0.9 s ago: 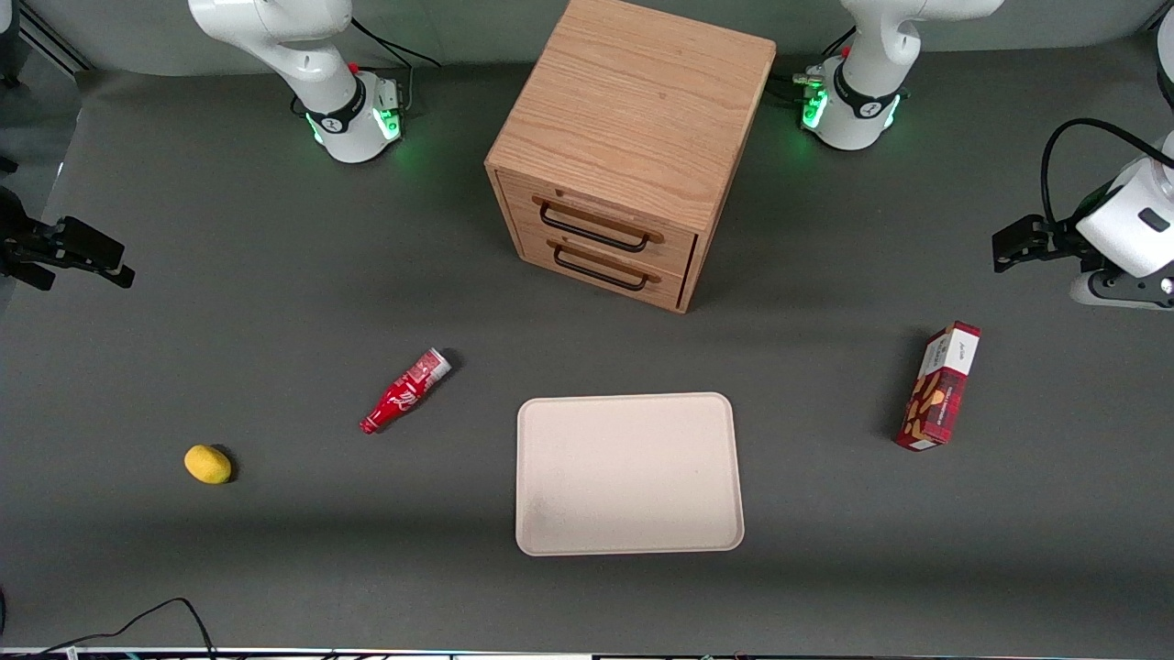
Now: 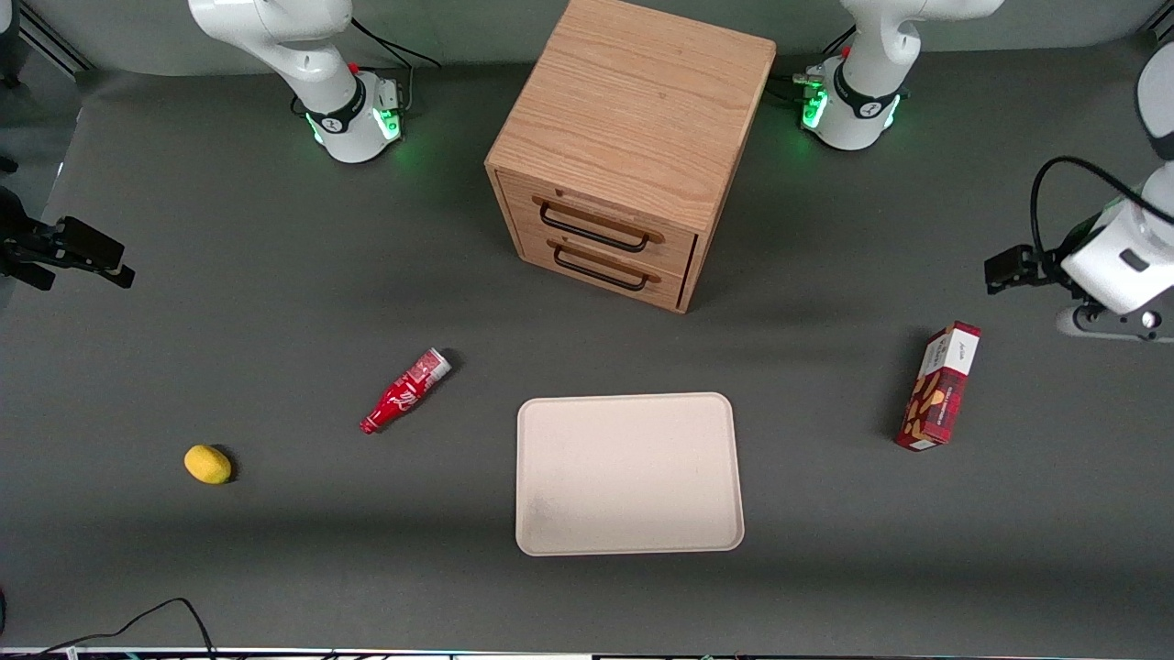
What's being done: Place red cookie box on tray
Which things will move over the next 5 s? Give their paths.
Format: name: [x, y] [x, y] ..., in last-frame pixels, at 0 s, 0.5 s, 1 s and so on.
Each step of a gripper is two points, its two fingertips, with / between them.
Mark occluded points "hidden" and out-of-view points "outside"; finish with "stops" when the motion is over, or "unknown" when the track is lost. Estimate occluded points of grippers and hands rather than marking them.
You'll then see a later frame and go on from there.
red cookie box: [939, 387] [939, 387] [939, 387] [939, 387] [939, 387] [940, 386] [942, 382] [963, 359] [978, 324] [894, 341] [780, 388]
gripper: [992, 289]/[1069, 293] [984, 349]/[1050, 368] [945, 376]/[1000, 396] [924, 372]/[977, 391] [912, 370]/[963, 388] [921, 378]/[949, 388] [927, 380]/[944, 387] [948, 362]/[967, 370] [1018, 294]/[1041, 304] [941, 308]/[966, 315] [745, 394]/[767, 396]

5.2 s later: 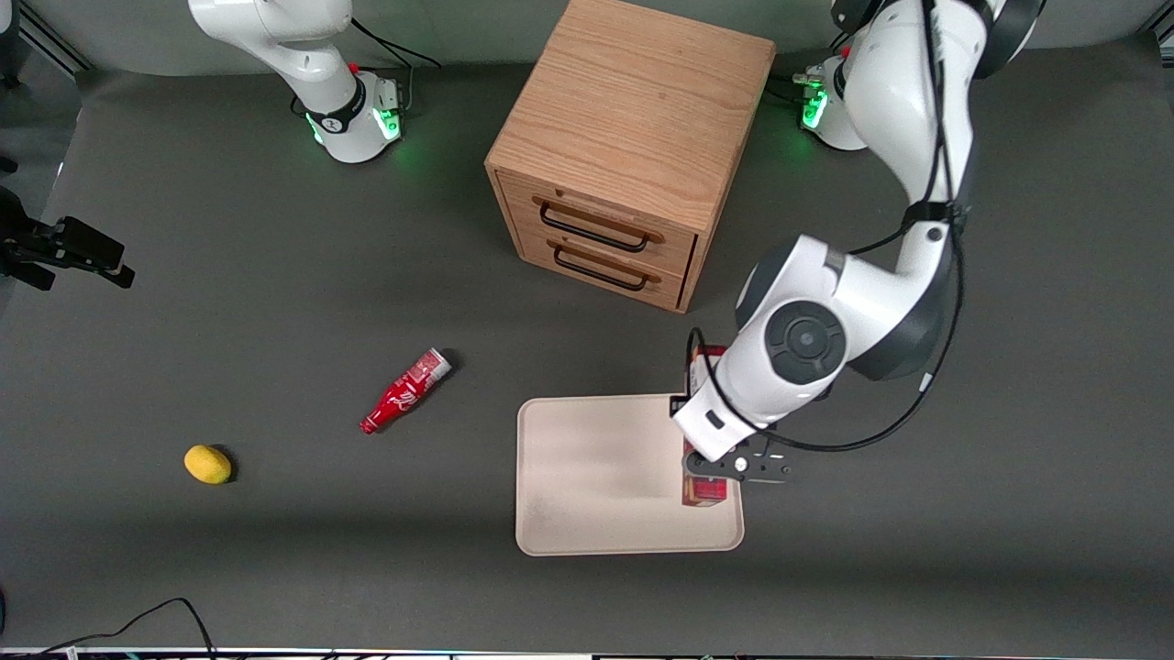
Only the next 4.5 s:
red cookie box: [708, 425] [706, 455] [708, 464] stops
gripper: [697, 423]/[718, 424] [695, 454]/[714, 455] [695, 465]/[713, 466] [689, 467]/[726, 470] [682, 466]/[736, 470] [714, 438]/[775, 440] [844, 390]/[915, 398] [987, 304]/[1067, 314] [1038, 270]/[1124, 280] [1013, 261]/[1092, 273]

